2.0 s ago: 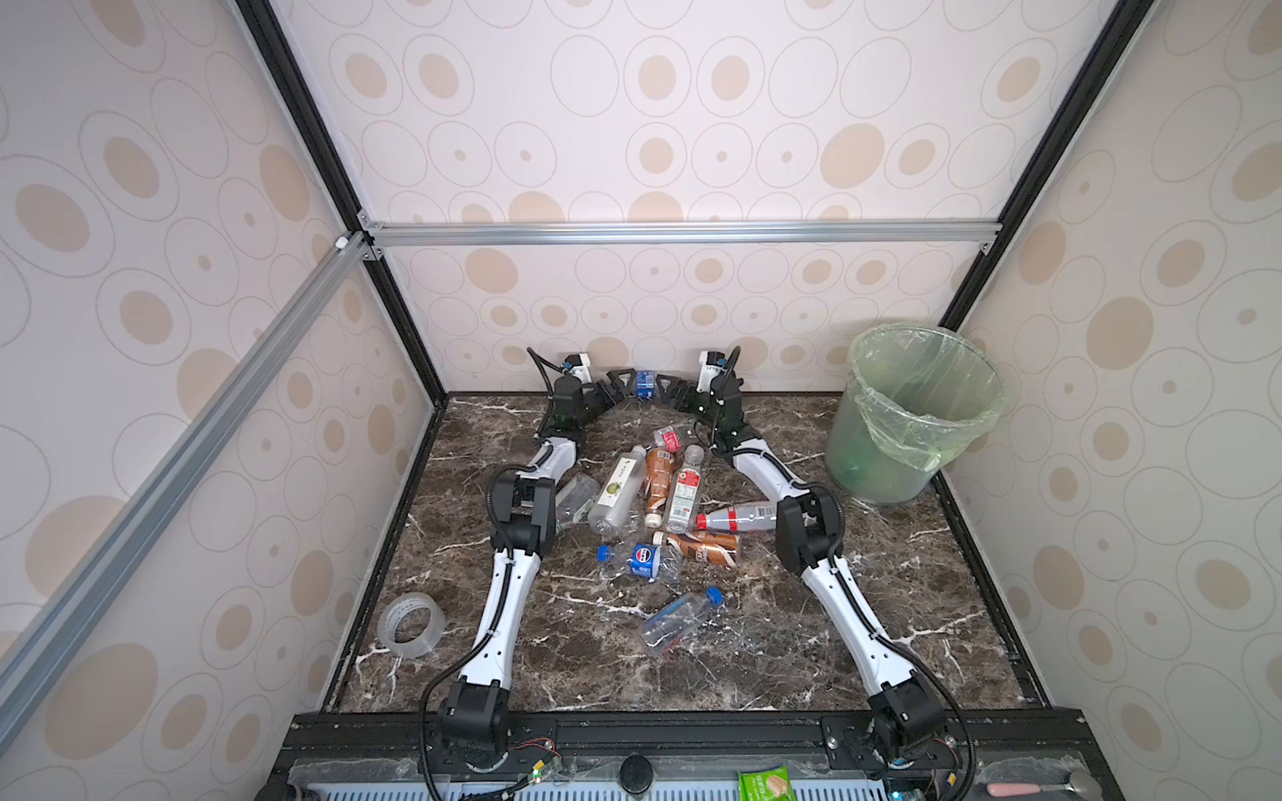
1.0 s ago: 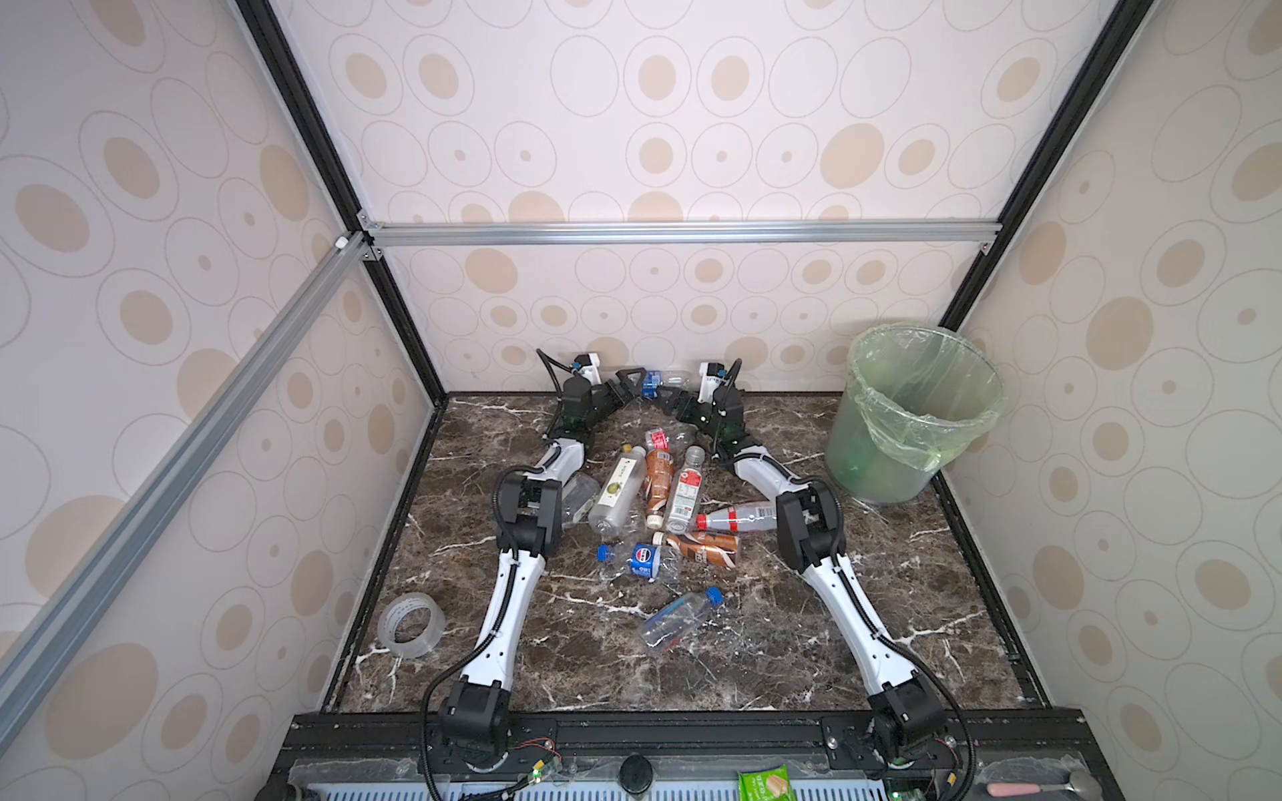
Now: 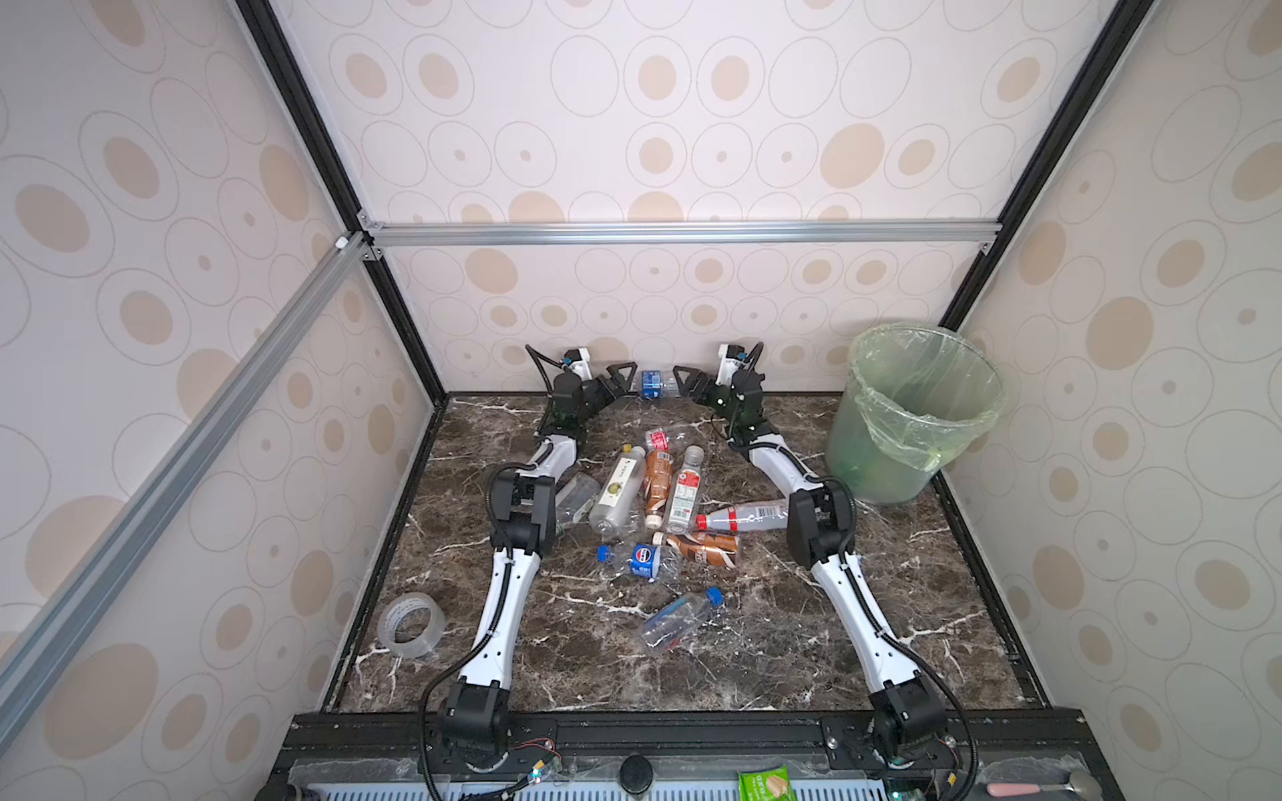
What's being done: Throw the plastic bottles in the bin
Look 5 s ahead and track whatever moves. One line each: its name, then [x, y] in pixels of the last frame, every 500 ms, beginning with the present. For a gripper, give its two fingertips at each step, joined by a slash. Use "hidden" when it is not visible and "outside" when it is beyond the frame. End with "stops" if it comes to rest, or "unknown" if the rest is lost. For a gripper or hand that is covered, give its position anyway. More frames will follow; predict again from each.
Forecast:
robot's left gripper: [617, 377]/[635, 363] [622, 381]/[641, 369] [627, 381]/[646, 368] [641, 384]/[659, 371] [652, 392]/[670, 379] [622, 361]/[639, 348] [631, 383]/[649, 370] [640, 383]/[659, 370] [637, 383]/[655, 370] [626, 383]/[643, 369] [604, 383]/[621, 367]

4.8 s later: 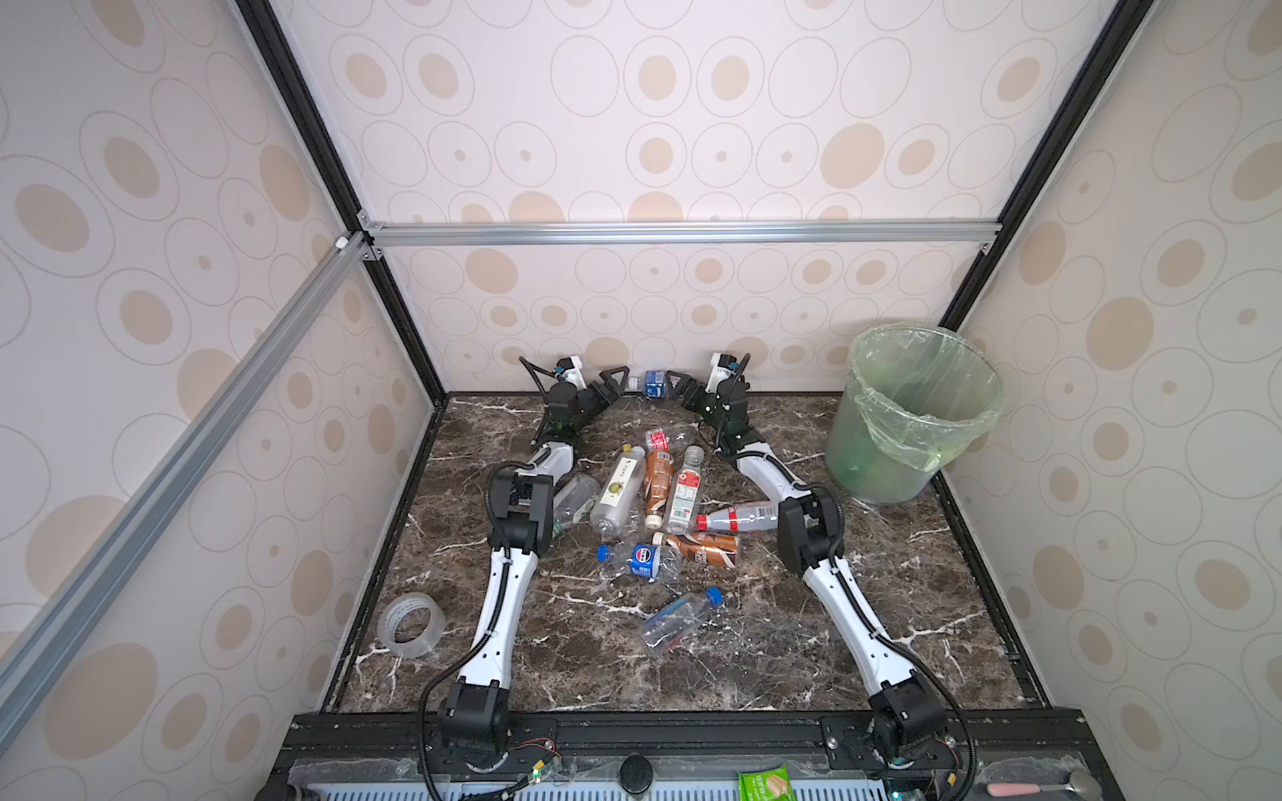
blue-label bottle with white cap: [659, 384] [640, 385] [628, 389] stops
robot's left gripper: [610, 382]/[627, 367] [602, 383]/[619, 368] [580, 384]/[597, 366] [578, 380]/[596, 362] [590, 390]/[608, 371] [589, 394]/[607, 376] [567, 398]/[587, 378] [567, 389]/[587, 370] [589, 383]/[615, 369] [589, 396]/[611, 379] [600, 396]/[611, 373]
robot's right gripper: [665, 372]/[690, 382] [642, 383]/[666, 391] [622, 394]/[643, 401] [632, 372]/[658, 377] [652, 390]/[679, 394] [623, 397]/[649, 400] [611, 401]/[637, 402] [615, 394]/[642, 396] [655, 384]/[683, 391] [687, 381]/[716, 388] [690, 396]/[719, 404]

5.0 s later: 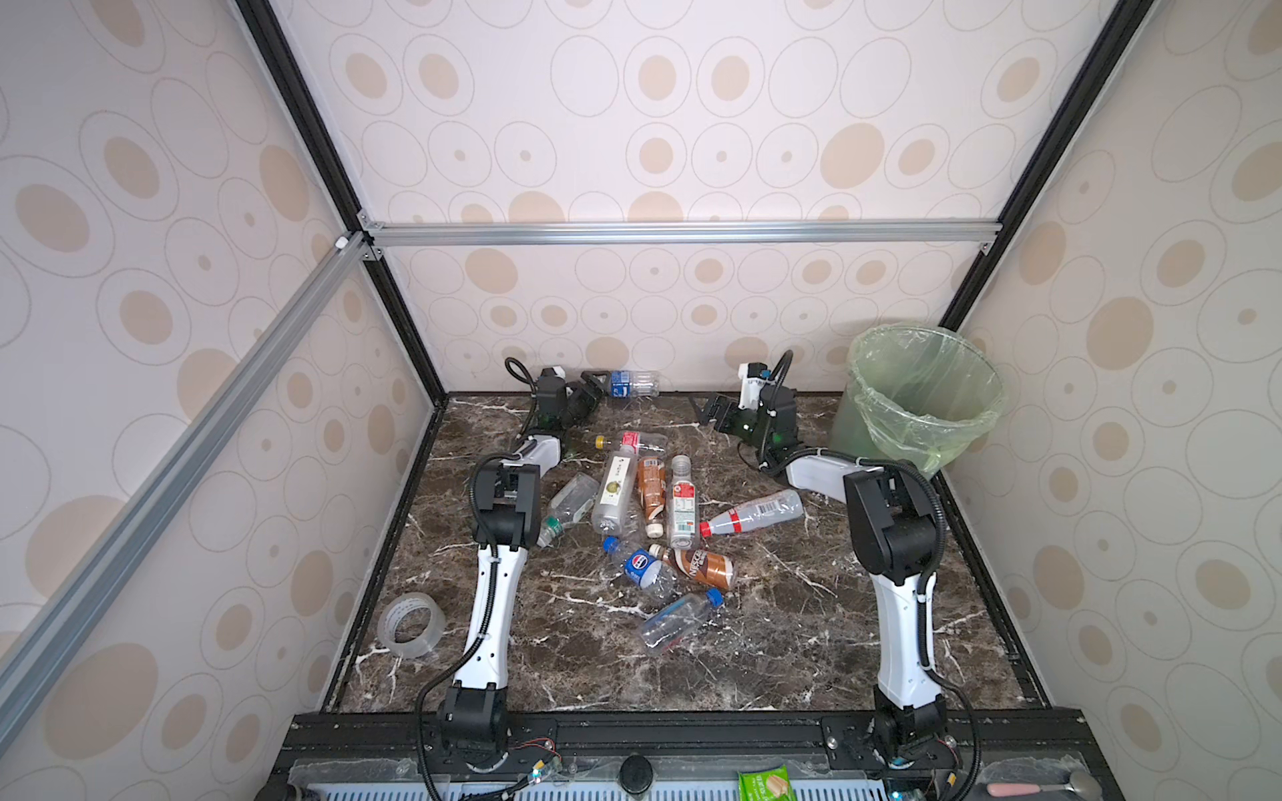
blue-label bottle with white cap: [629, 382] [629, 382] [629, 382] [629, 382] [630, 382] [624, 408] [636, 423] stops
robot's left gripper: [600, 396]/[611, 373] [599, 395]/[604, 371] [599, 391]/[602, 370] [600, 391]/[603, 374] [600, 388]/[602, 376] [601, 387]/[602, 381] [605, 395]/[608, 387] [614, 409]/[619, 400] [619, 415]/[629, 403] [610, 412]/[631, 397] [600, 395]/[636, 394]
robot's right gripper: [690, 396]/[719, 404] [696, 395]/[724, 402] [699, 401]/[727, 407] [705, 400]/[734, 406] [712, 396]/[741, 401] [712, 396]/[741, 401] [711, 398]/[740, 404] [707, 408]/[737, 418] [696, 408]/[727, 419] [692, 419]/[725, 431] [701, 415]/[737, 425]

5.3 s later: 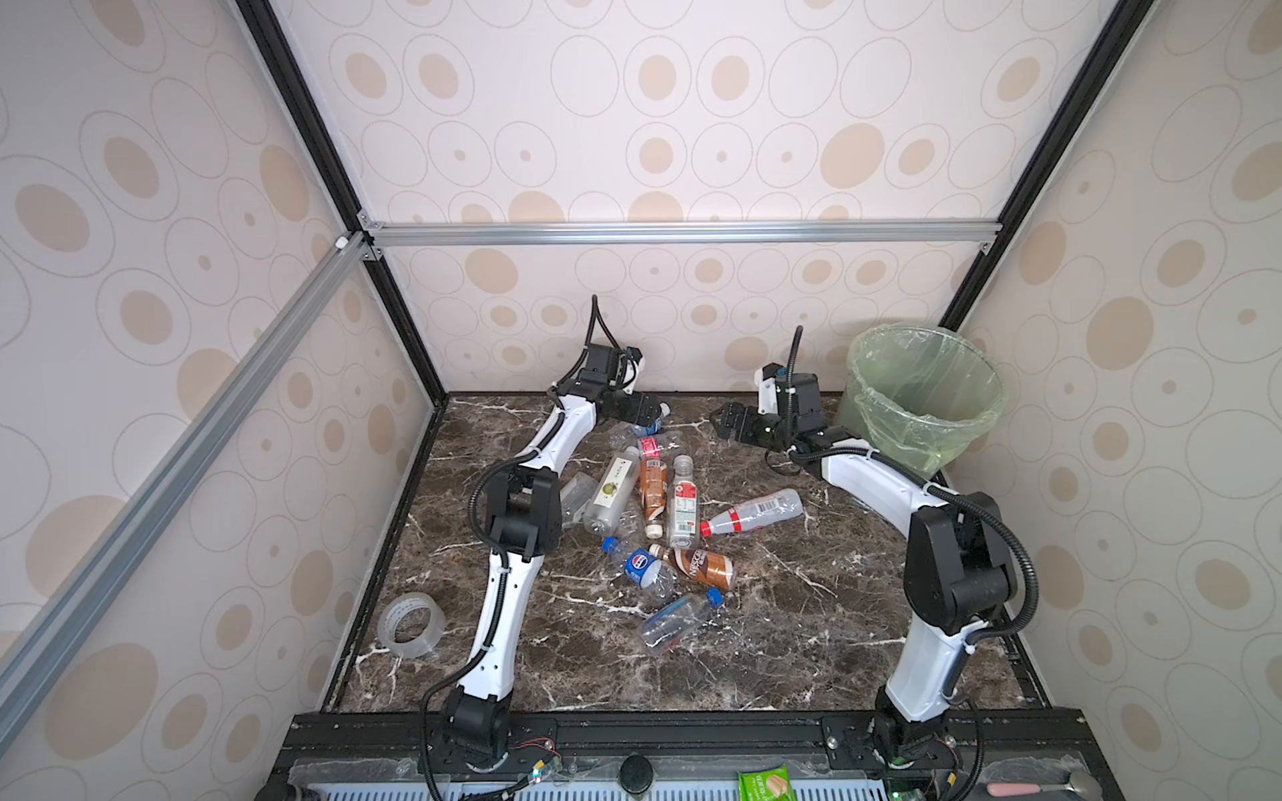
blue-label bottle with white cap: [639, 425] [642, 426] [641, 422] [642, 416] [651, 382] [708, 381] [738, 390] [749, 394] [757, 396] [828, 350] [903, 298]
robot's left gripper: [621, 400]/[657, 410] [612, 408]/[647, 421] [619, 422]/[647, 433] [625, 427]/[646, 435] [634, 399]/[655, 407] [693, 387]/[714, 397] [732, 402]/[753, 414] [742, 408]/[762, 419] [740, 405]/[774, 424] [726, 401]/[764, 423] [717, 397]/[757, 421]
robot's right gripper: [711, 417]/[749, 426] [723, 425]/[761, 435] [733, 428]/[771, 439] [735, 431]/[773, 443] [743, 418]/[781, 434] [744, 375]/[777, 398] [749, 369]/[779, 393] [747, 371]/[769, 392] [752, 376]/[769, 391] [785, 337]/[812, 347] [897, 287]/[941, 296]

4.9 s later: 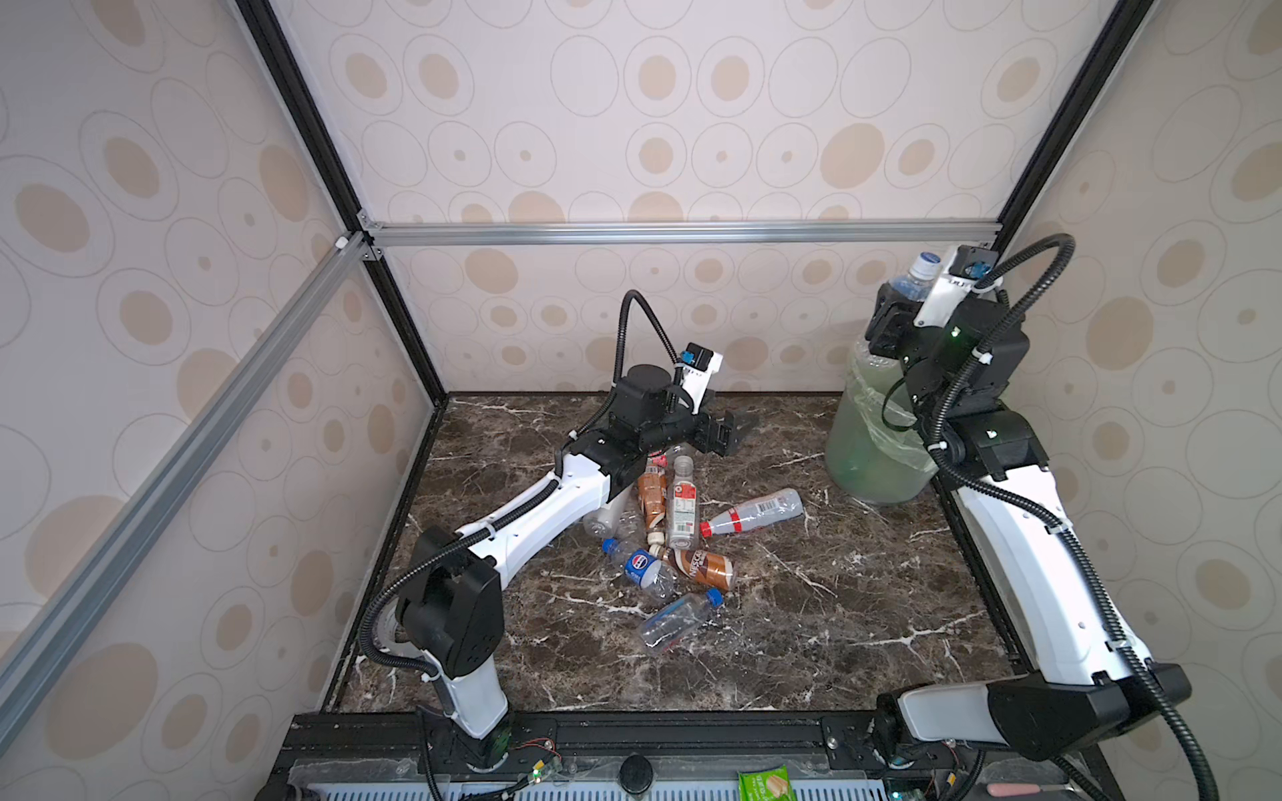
white bottle with yellow label: [613, 491] [613, 491] [613, 491] [613, 491] [613, 491] [613, 491] [613, 491] [616, 483] [620, 470] [624, 457] [645, 387]
green bin with liner: [911, 411] [911, 411] [911, 411] [911, 411] [908, 415] [876, 416] [824, 408] [807, 406] stops
robot's left gripper: [718, 396]/[758, 419] [711, 404]/[752, 427] [680, 411]/[725, 428] [634, 416]/[682, 426] [634, 421]/[681, 431] [618, 422]/[667, 431] [594, 455]/[644, 464] [584, 486]/[632, 497] [589, 506]/[623, 514] [601, 497]/[626, 501] [637, 408]/[662, 411]
robot's right gripper: [885, 289]/[926, 298] [863, 340]/[926, 346] [872, 335]/[939, 341] [832, 361]/[886, 356] [844, 382]/[860, 380] [819, 377]/[825, 376] [742, 381]/[749, 379] [725, 380]/[770, 366] [747, 374]/[801, 363] [735, 381]/[785, 378] [704, 362]/[742, 376]

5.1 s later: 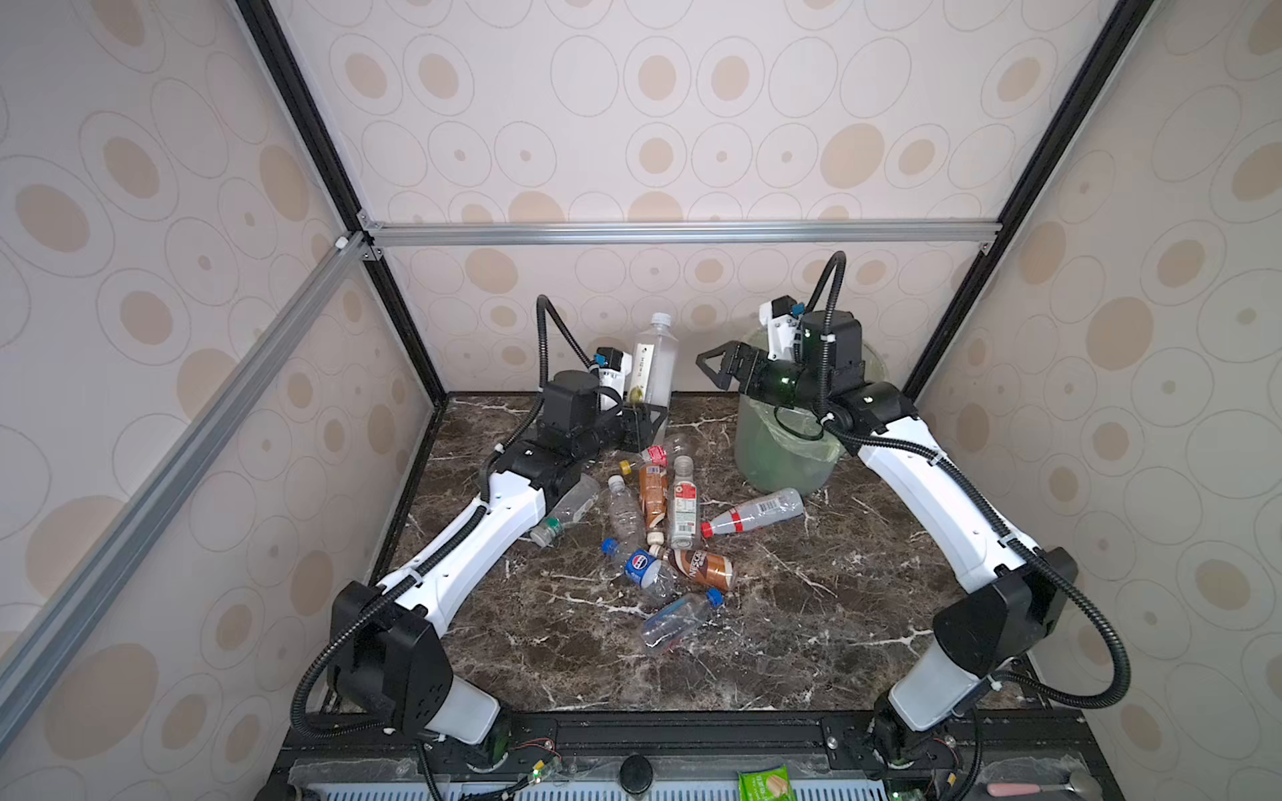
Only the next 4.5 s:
white bottle with yellow label: [651, 374] [675, 386] [745, 341] [839, 287] hidden hidden hidden hidden hidden hidden
clear bottle with red-and-white label: [683, 503] [683, 503] [683, 503] [683, 503] [683, 503] [683, 503] [683, 503] [683, 504] [681, 501] [693, 405]
robot's left gripper: [642, 409]/[666, 412] [668, 419]/[692, 424] [656, 408]/[702, 418] [646, 398]/[695, 409] [640, 406]/[690, 416] [594, 431]/[643, 431] [575, 455]/[618, 447] [579, 463]/[621, 456] [581, 464]/[622, 457] [594, 447]/[632, 444]
robot's right gripper: [698, 359]/[734, 373] [659, 364]/[690, 374] [678, 351]/[701, 354] [834, 260]/[871, 263] [794, 333]/[851, 334] [700, 395]/[754, 378] [677, 497]/[723, 480] [668, 522]/[706, 509] [676, 523]/[699, 515] [681, 452]/[704, 445]

